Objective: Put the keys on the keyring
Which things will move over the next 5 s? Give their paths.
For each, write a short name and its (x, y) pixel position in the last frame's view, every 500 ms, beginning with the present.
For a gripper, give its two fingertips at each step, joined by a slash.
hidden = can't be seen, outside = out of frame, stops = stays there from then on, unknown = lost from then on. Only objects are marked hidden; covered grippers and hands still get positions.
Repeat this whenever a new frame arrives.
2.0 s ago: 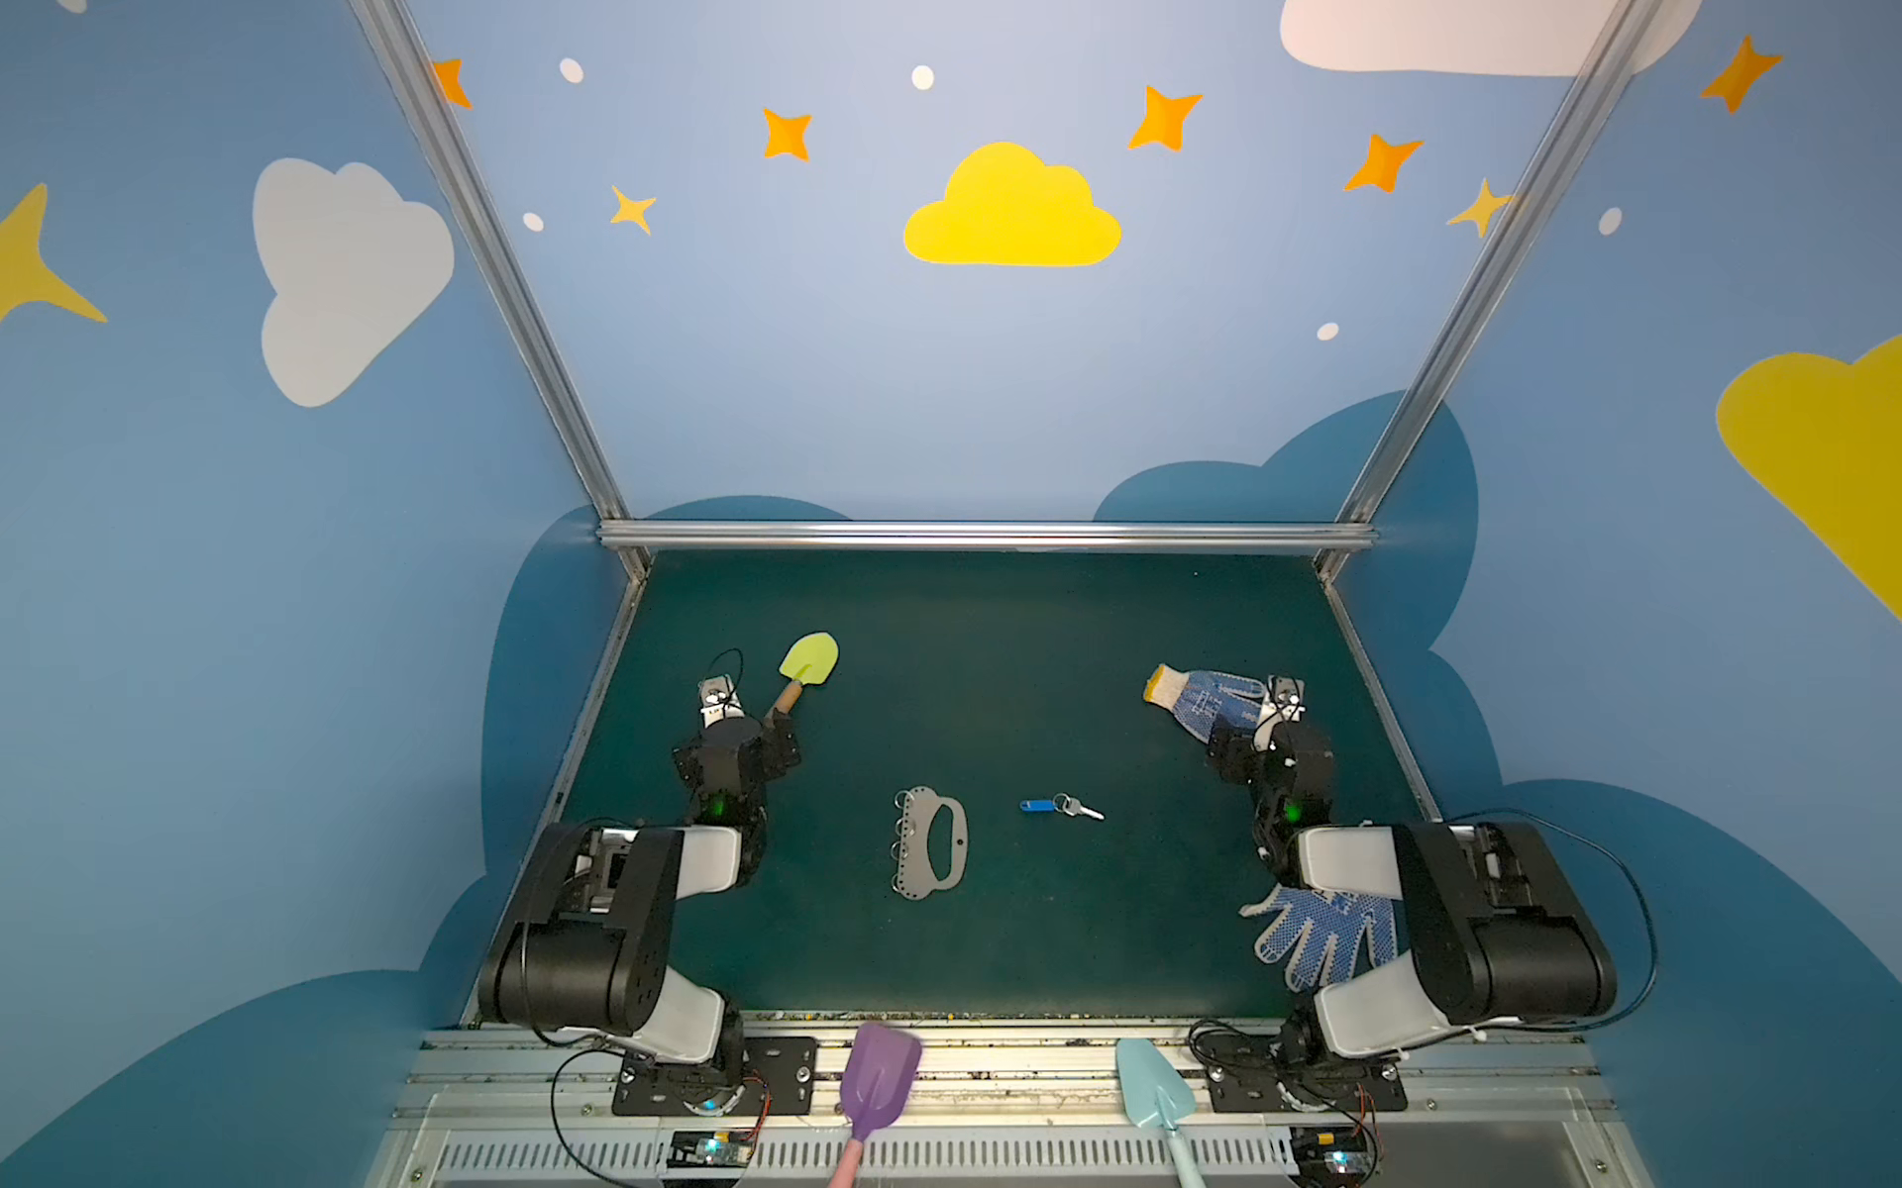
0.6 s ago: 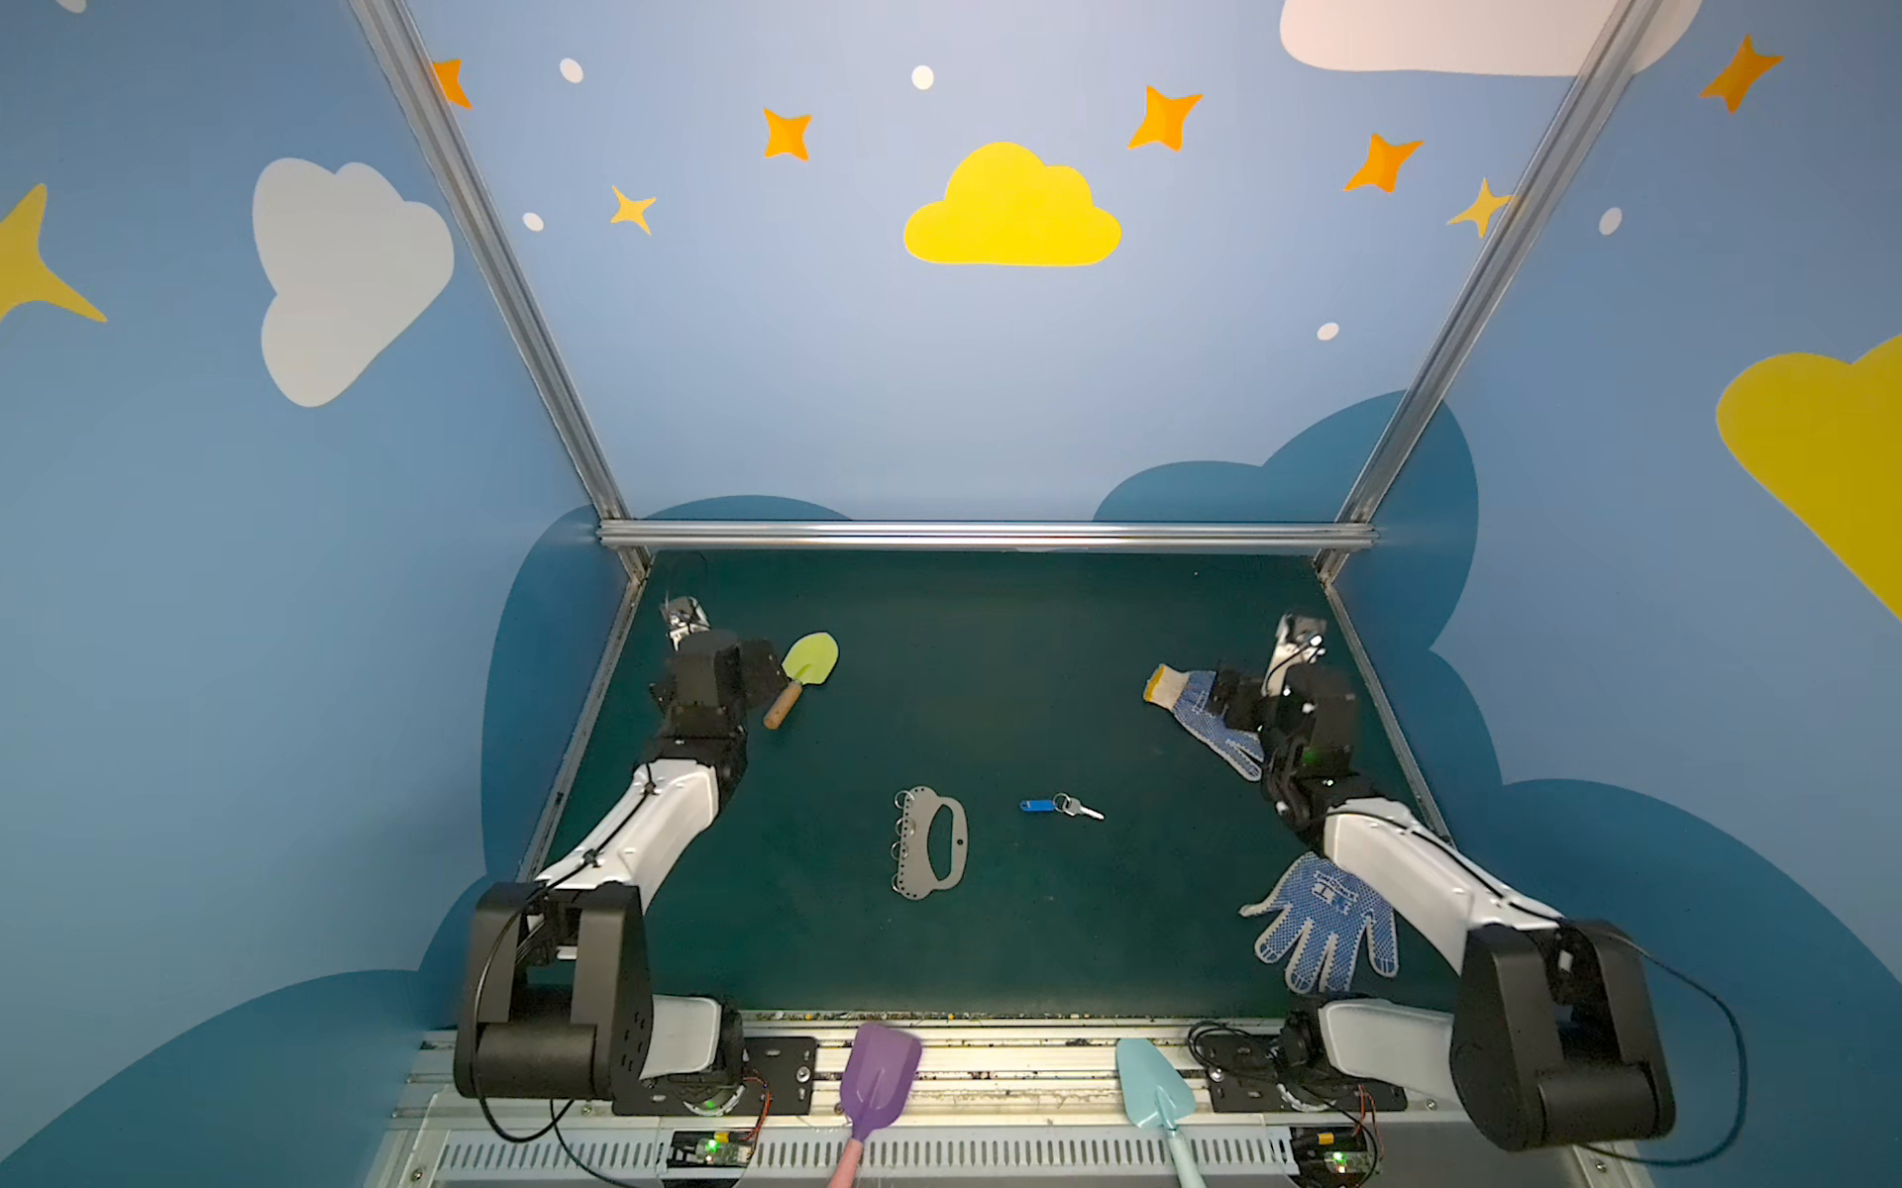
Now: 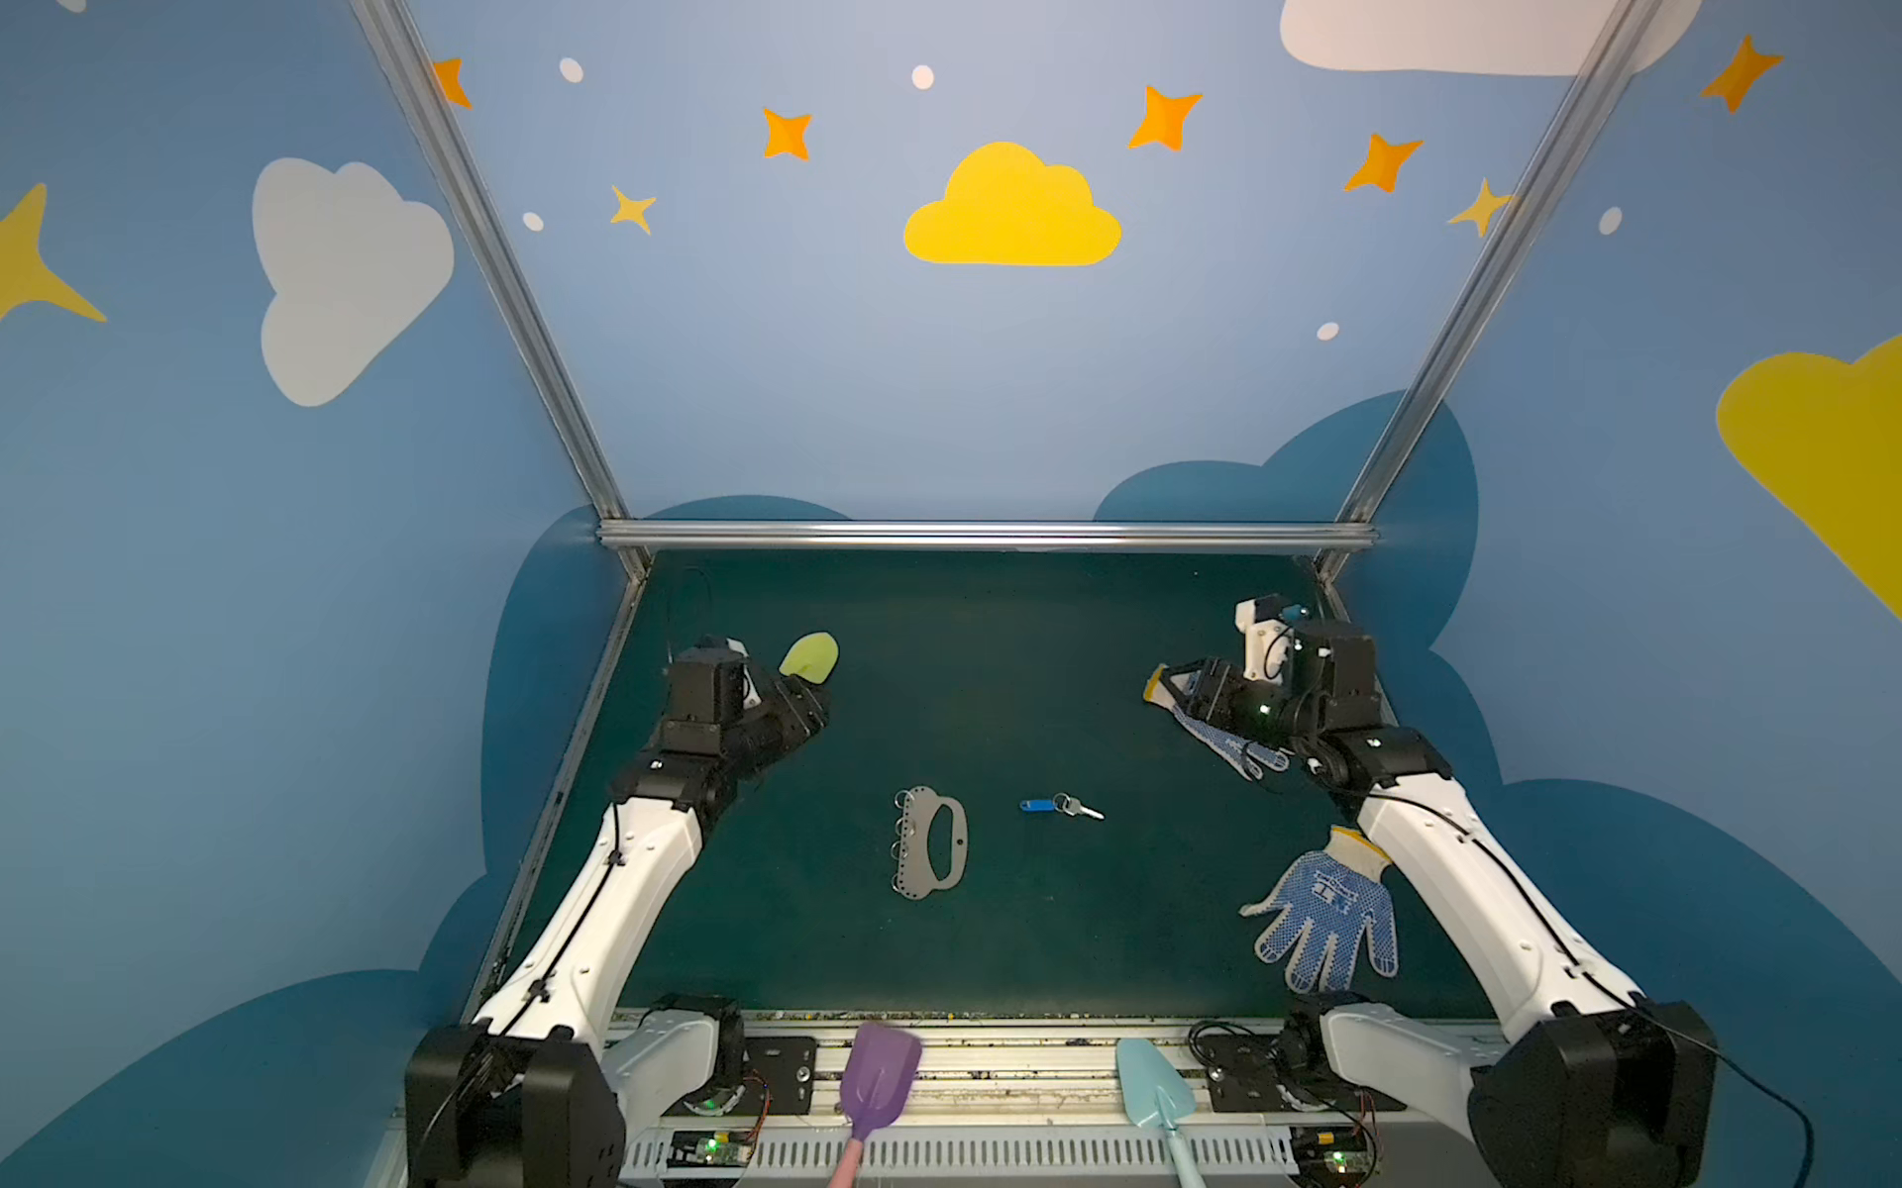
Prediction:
key with blue tag: (1058, 805) (1058, 805) (1058, 805) (1060, 803) (1071, 793) (1079, 778) (1040, 716) stops
left gripper: (808, 692)/(826, 719) (886, 731)/(895, 751) (895, 733)/(899, 754) (900, 734)/(903, 754) (902, 731)/(905, 752) (909, 719)/(915, 740) (972, 665)/(978, 677) (1010, 704)/(1013, 710) (1035, 718)/(1035, 723) stops
right gripper: (1171, 698)/(1186, 671) (1094, 769)/(1106, 745) (1075, 797)/(1084, 778) (1069, 810)/(1074, 797) (1077, 789)/(1080, 783) (1085, 769)/(1088, 763) (1046, 707)/(1046, 701) stops

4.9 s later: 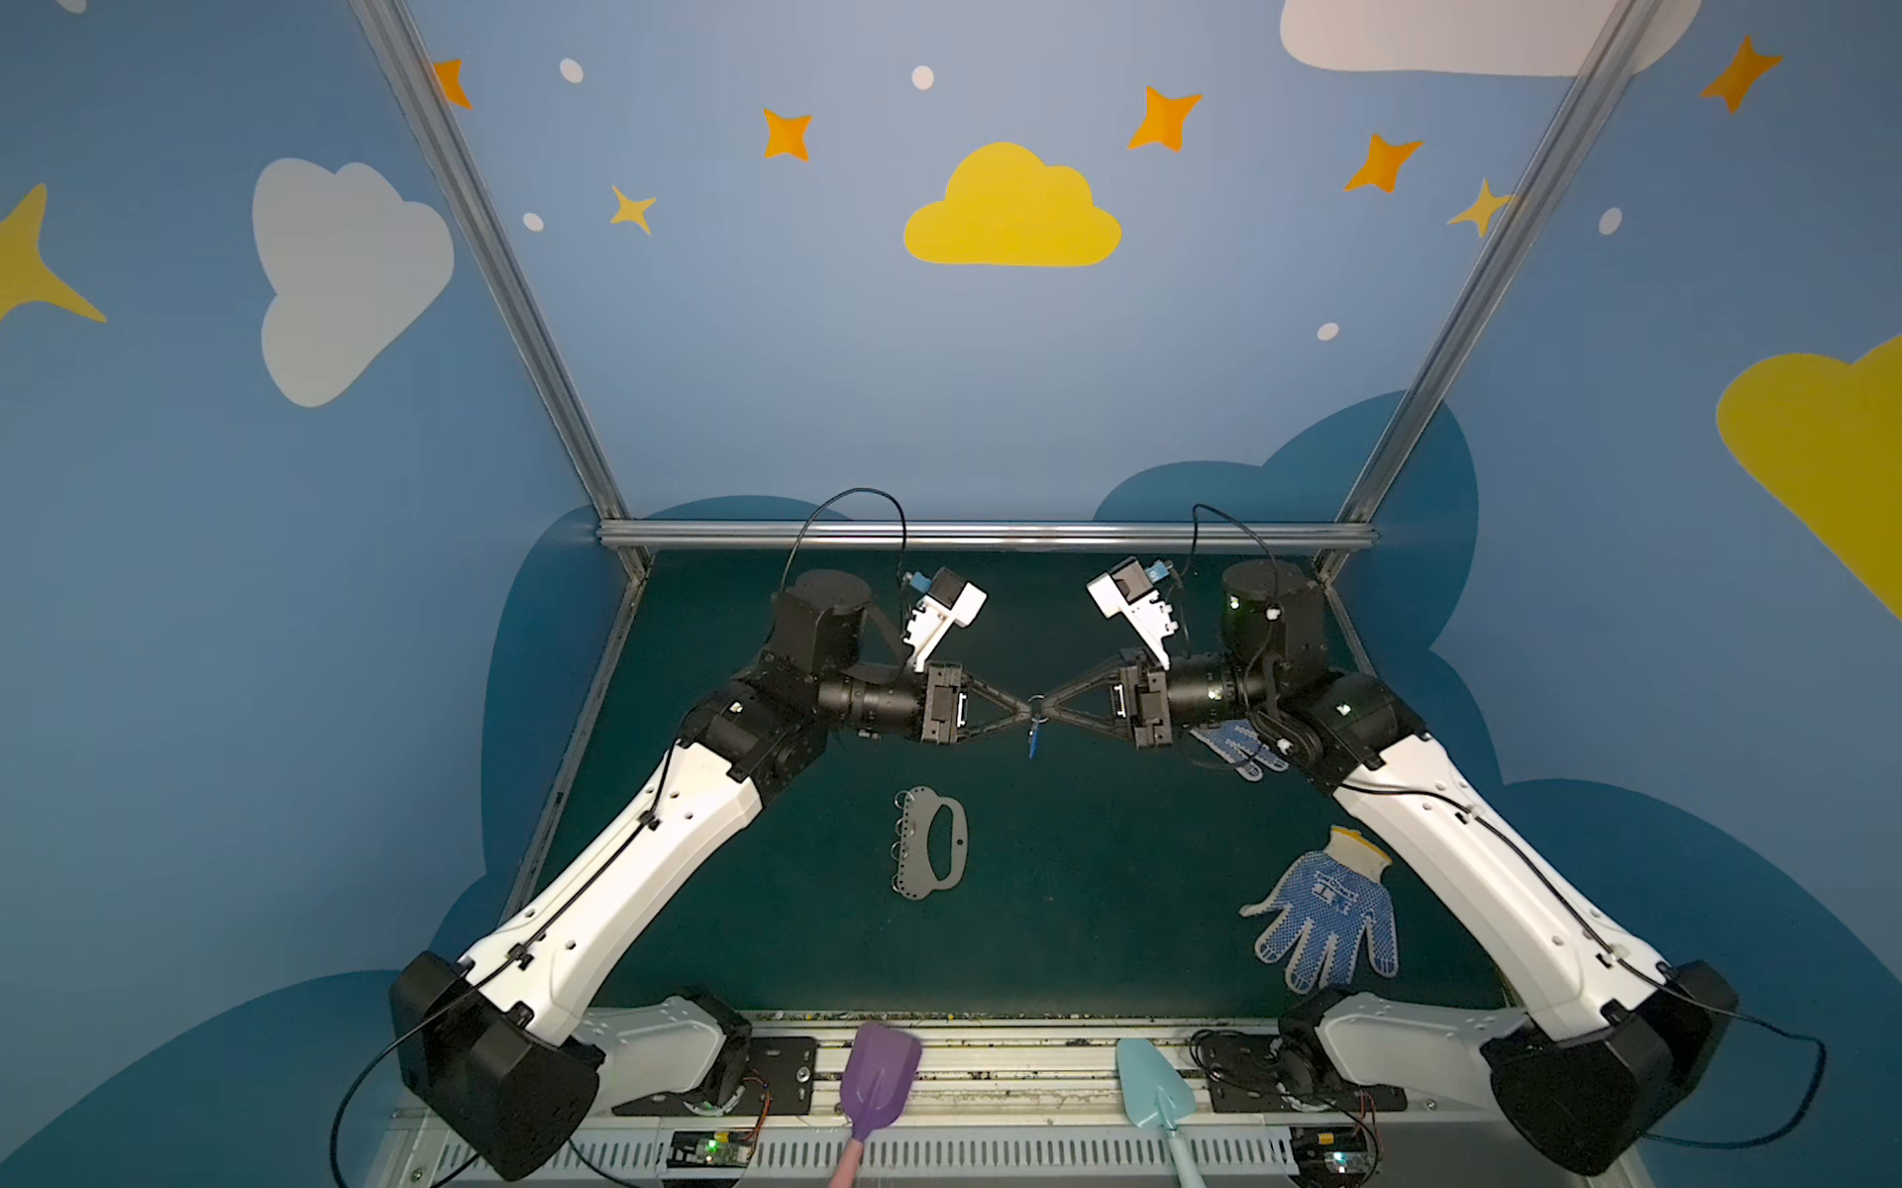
key with blue tag: (1034, 725) (1029, 726) (1024, 727) (1020, 780) (1016, 867) stops
left gripper: (1034, 710)/(1034, 716) (1027, 705)/(1028, 711) (1019, 700)/(1022, 706) (995, 702)/(998, 712) (960, 710)/(963, 725) (948, 735)/(950, 754) stops
right gripper: (1043, 710)/(1043, 704) (1043, 706)/(1043, 700) (1043, 702)/(1043, 696) (1044, 732)/(1045, 724) (1046, 784)/(1049, 772) (1036, 839)/(1042, 824) (1034, 856)/(1040, 844) (1033, 859)/(1036, 847) (1029, 861)/(1032, 849) (1026, 833)/(1031, 819) (1027, 811)/(1032, 797)

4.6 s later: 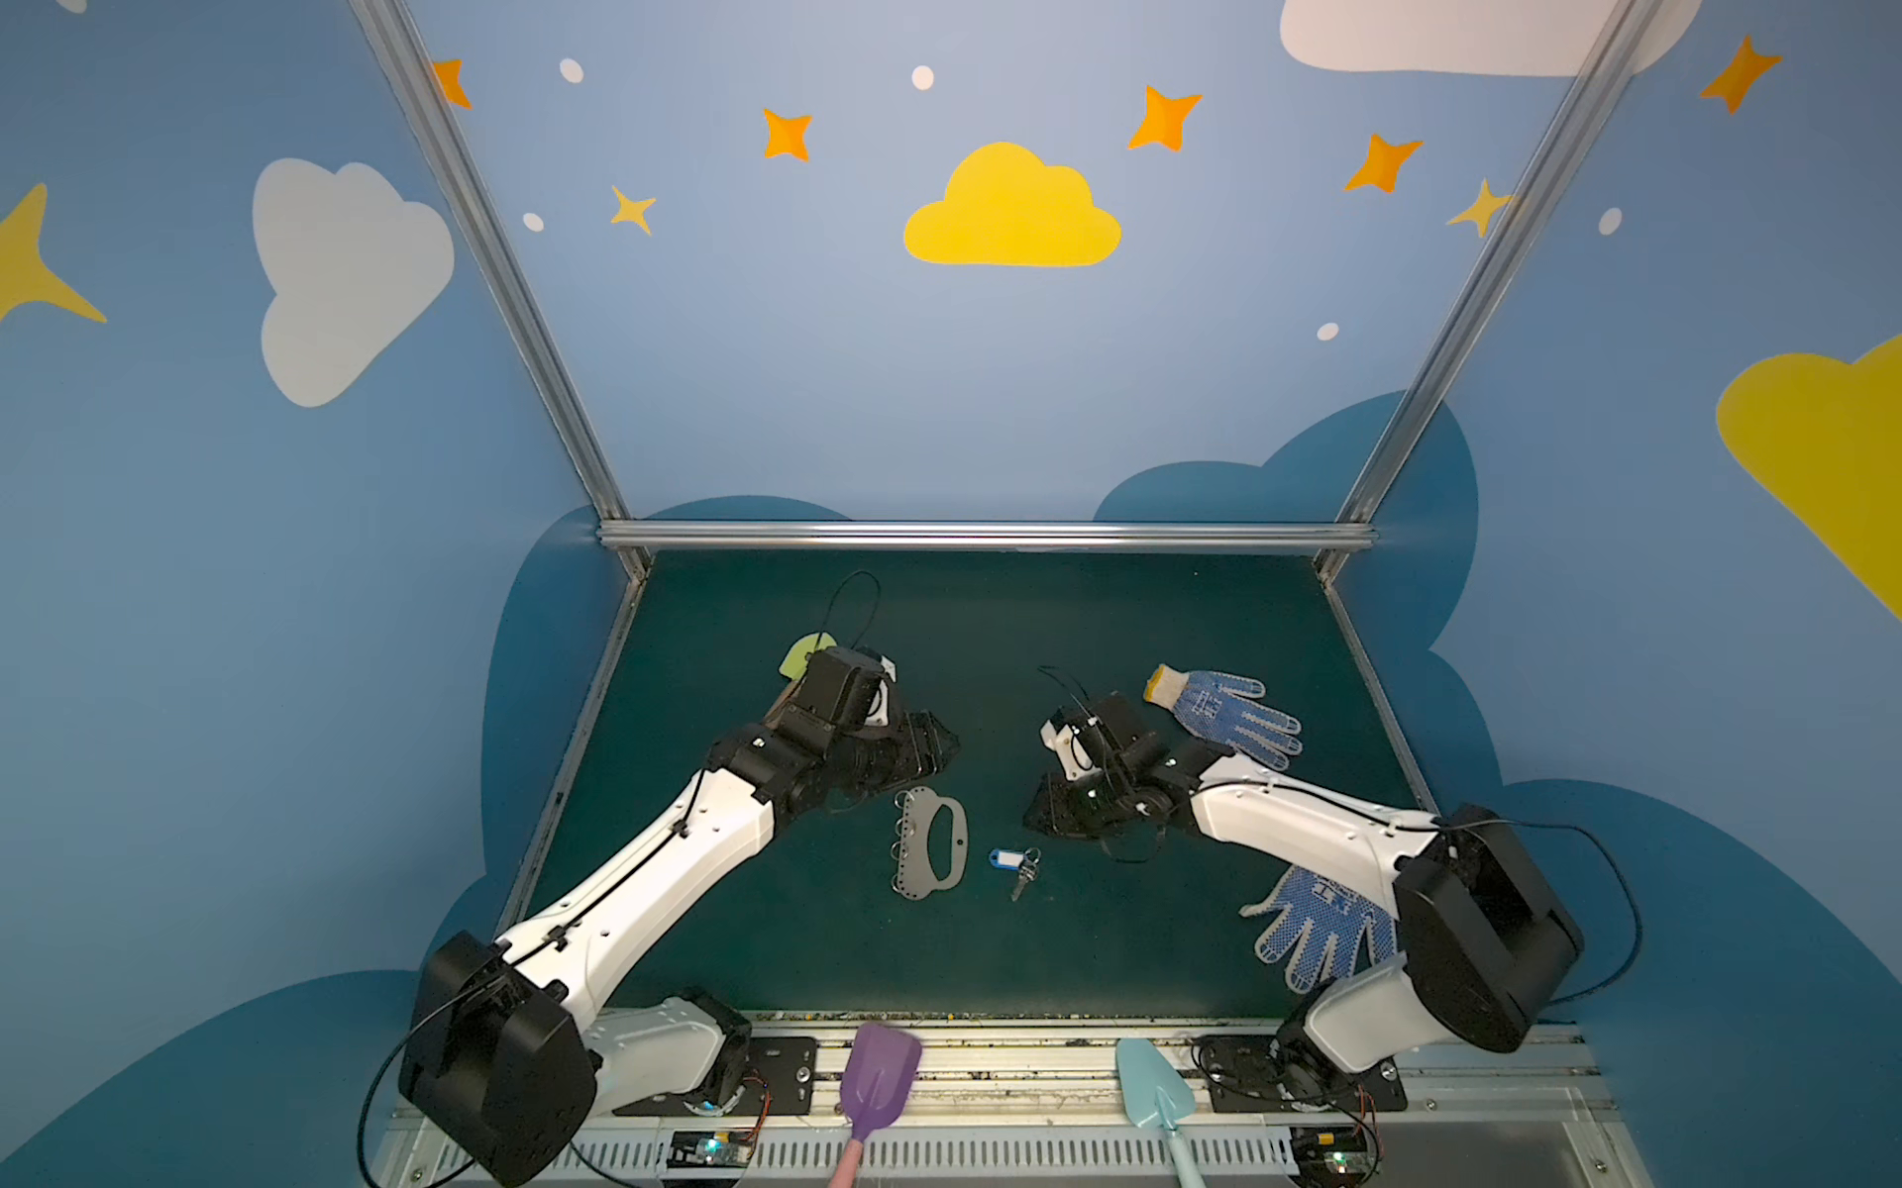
key with blue tag: (1016, 867) (1016, 867) (1016, 867) (1016, 866) (1016, 865) (1020, 849) (1037, 783) (1046, 757) stops
left gripper: (954, 734)/(957, 754) (953, 732)/(955, 753) (951, 731)/(954, 751) (949, 731)/(952, 751) (946, 731)/(949, 751) (944, 729)/(947, 750) (946, 722)/(949, 742) (982, 712)/(985, 725) (1022, 717)/(1024, 725) (1042, 733)/(1042, 740) (1044, 734)/(1044, 740)
right gripper: (1025, 826)/(1031, 811) (1027, 808)/(1033, 793) (1028, 790)/(1034, 775) (1030, 817)/(1035, 805) (1033, 845)/(1036, 835) (1032, 845)/(1035, 839) (1041, 781)/(1044, 775) (1055, 746)/(1055, 740) stops

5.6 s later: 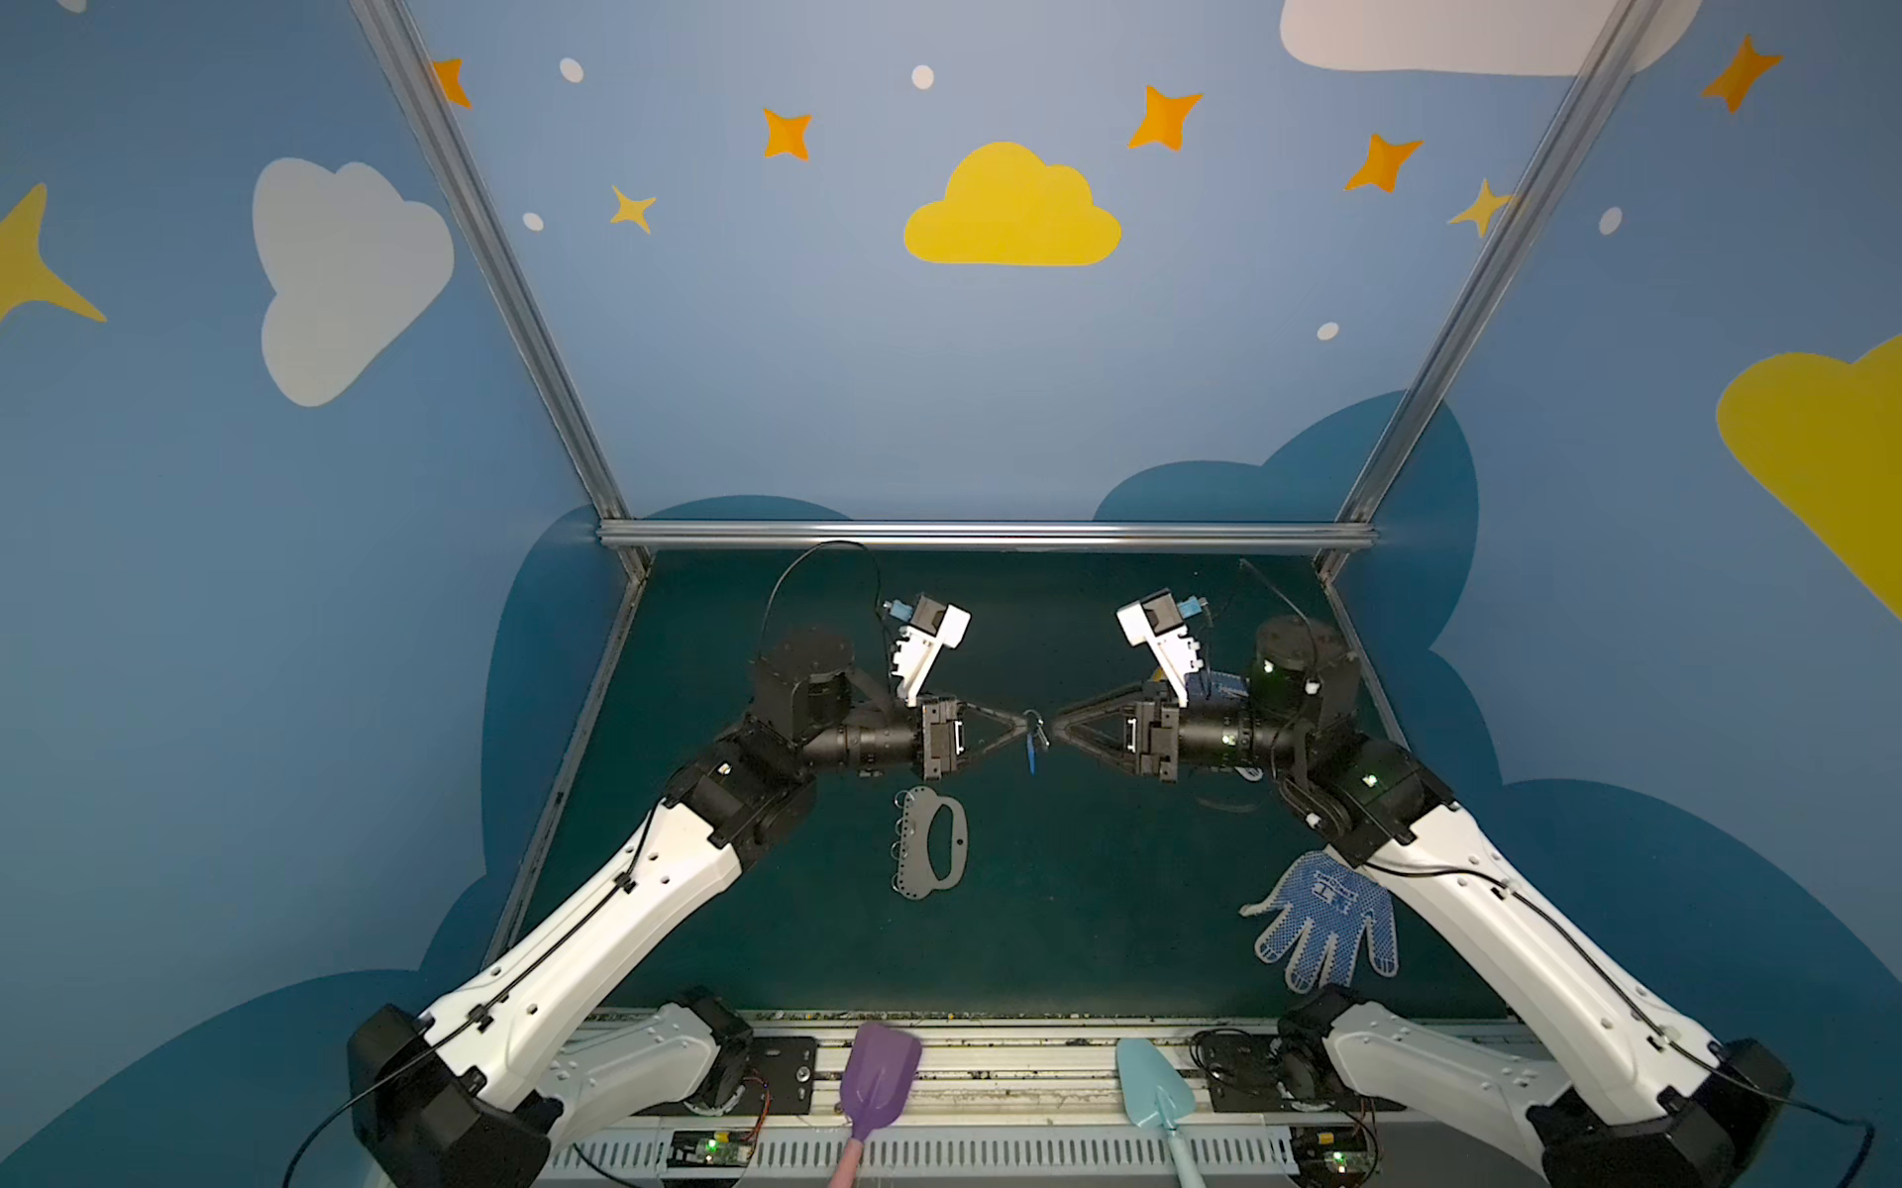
key with blue tag: (1034, 740) (1031, 737) (1028, 734) (1025, 731) (1043, 733) (1056, 755) stops
left gripper: (1028, 722)/(1028, 728) (1028, 719)/(1028, 725) (1028, 716)/(1028, 722) (1028, 713)/(1028, 719) (969, 691)/(974, 704) (895, 760)/(892, 786) (911, 782)/(885, 804) (914, 787)/(882, 800) (912, 786)/(881, 802) (926, 782)/(901, 804) (939, 778)/(921, 805)

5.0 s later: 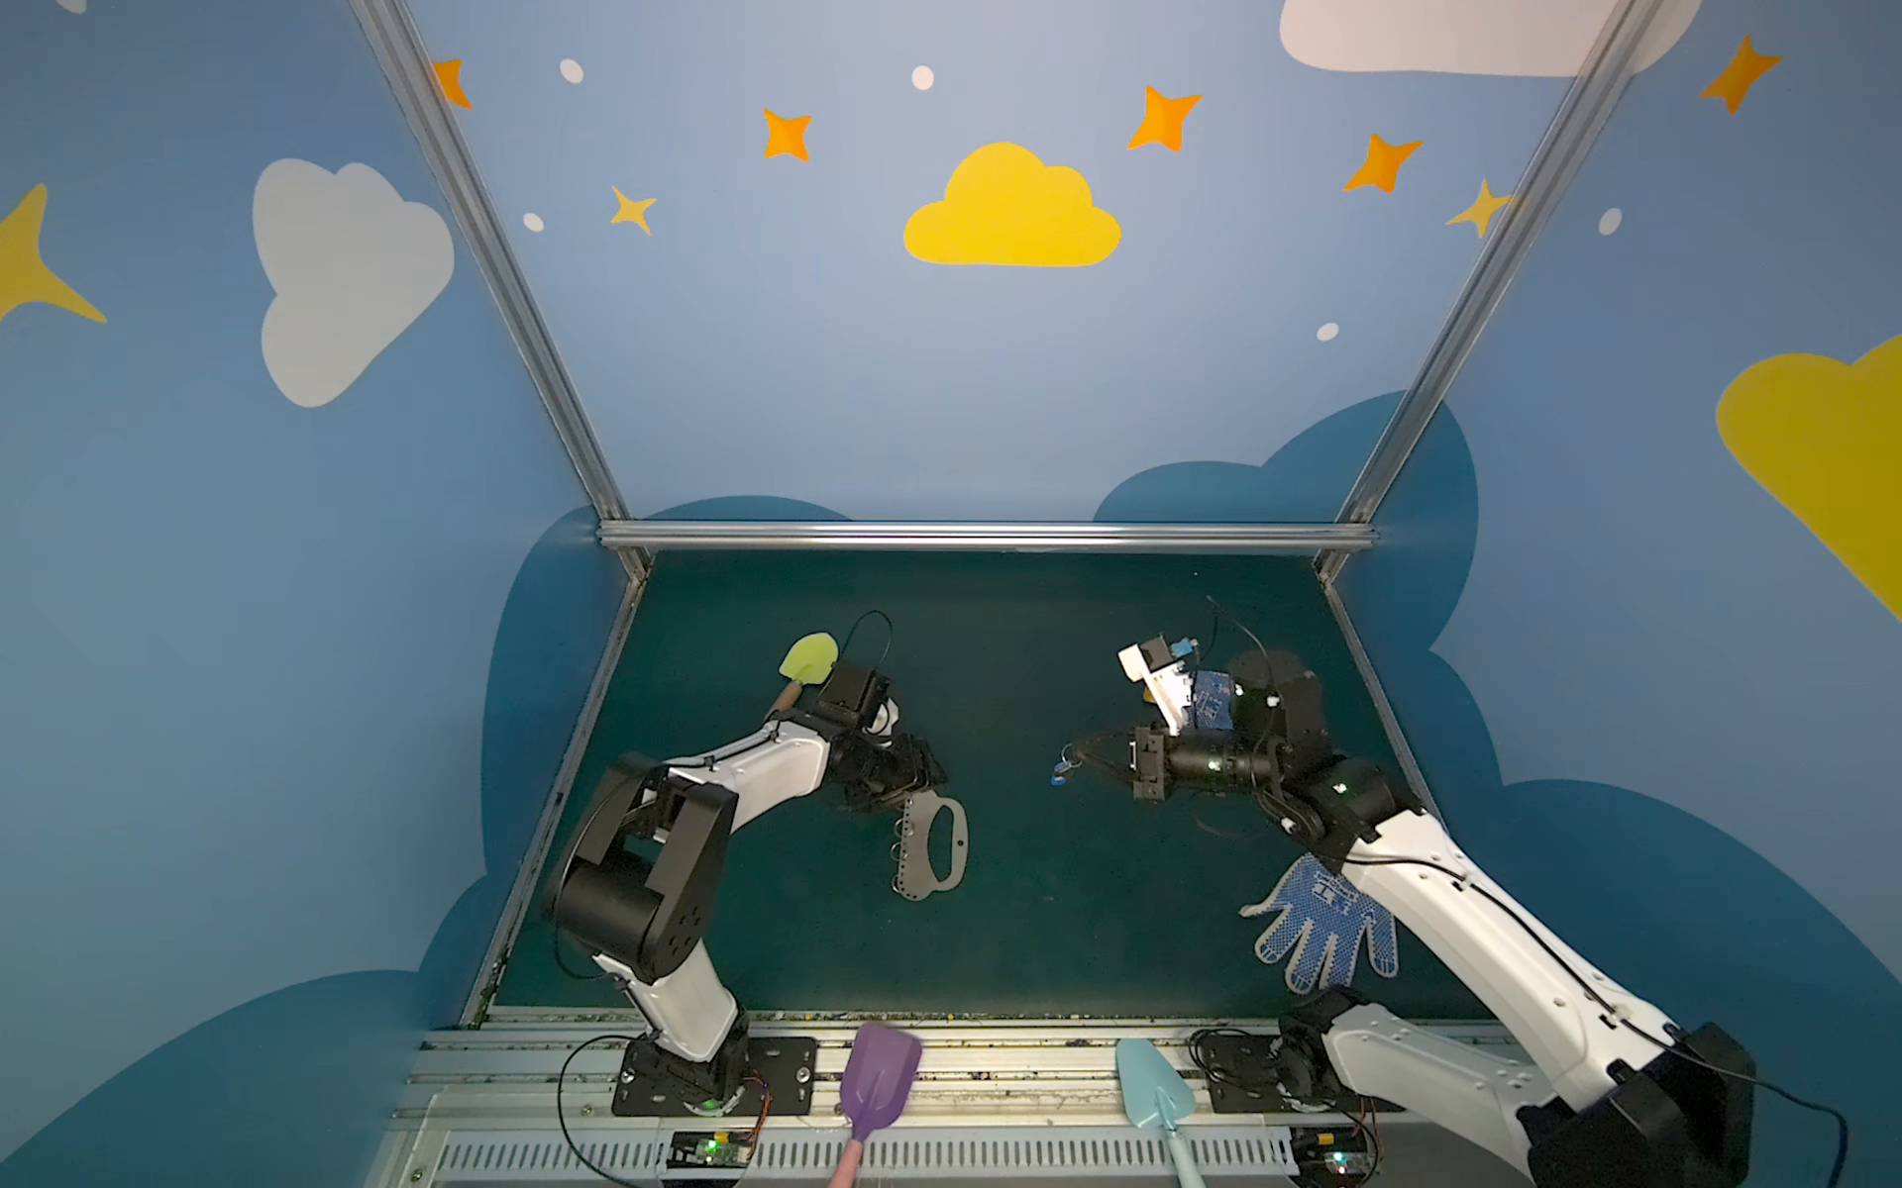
left gripper: (939, 778)/(921, 805) (934, 782)/(915, 809) (928, 786)/(908, 813) (915, 787)/(899, 814) (912, 783)/(896, 806) (897, 819)/(877, 847) (899, 824)/(880, 852) (903, 824)/(889, 851) stops

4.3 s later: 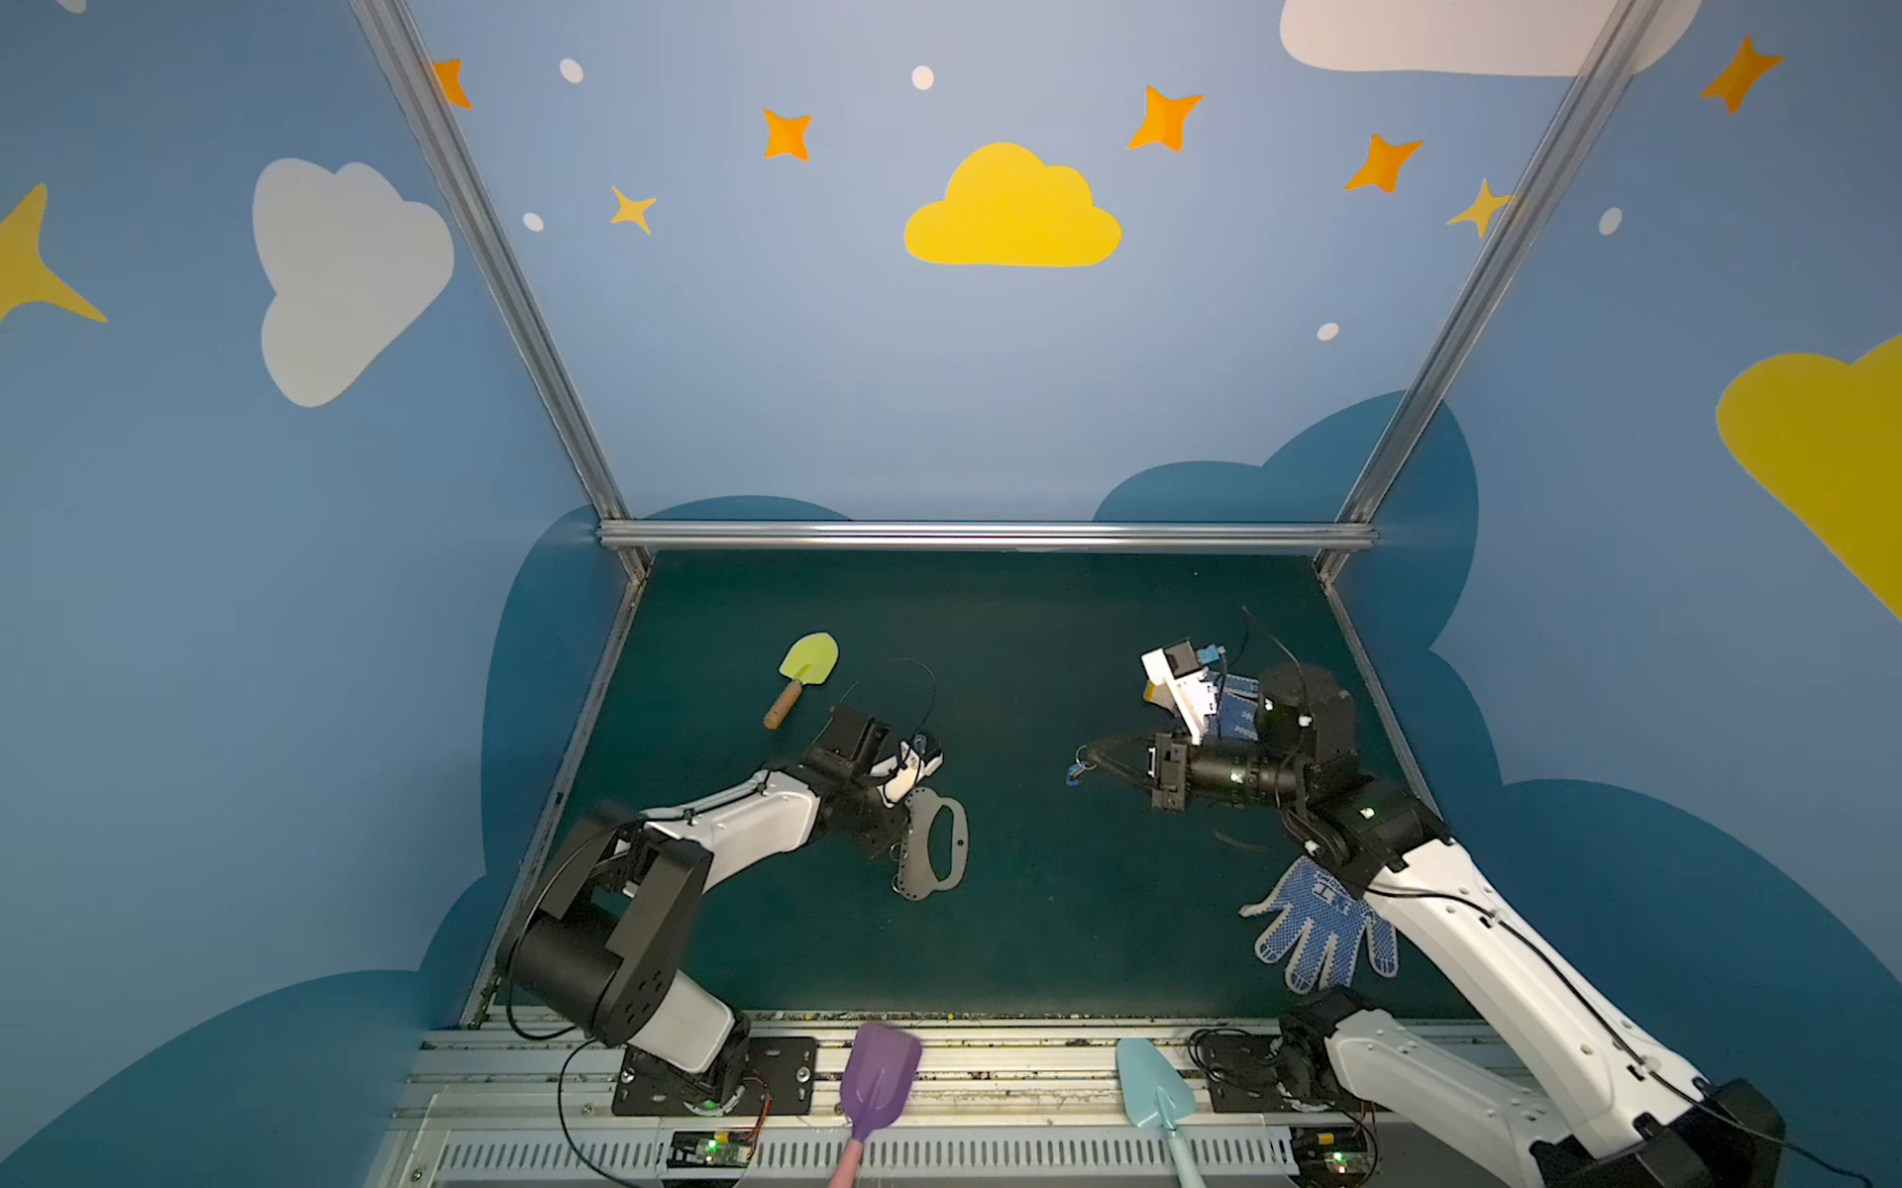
key with blue tag: (1079, 766) (1078, 769) (1076, 771) (1076, 772) (1077, 773) (1079, 774) (1074, 774) (1064, 780) (1052, 782) (1040, 774) (1033, 772)
grey metal keyring holder: (930, 843) (930, 843) (930, 843) (931, 845) (933, 846) (928, 823) (939, 789) (982, 795) (1014, 802) (1001, 819) (985, 827)
left gripper: (909, 829)/(900, 849) (909, 829)/(902, 847) (909, 829)/(903, 845) (909, 829)/(903, 842) (909, 829)/(903, 841) (913, 808)/(907, 820) (933, 779)/(929, 791) (971, 780)/(969, 792) (1002, 778)/(1002, 789) stops
right gripper: (1085, 754)/(1085, 748) (1085, 757)/(1085, 751) (1085, 759)/(1085, 753) (1085, 760)/(1085, 754) (1086, 762)/(1086, 756) (1087, 762)/(1087, 756) (1080, 762)/(1080, 757) (1068, 768)/(1068, 762) (1056, 770)/(1056, 764) (1045, 757)/(1045, 751) (1037, 758)/(1037, 752)

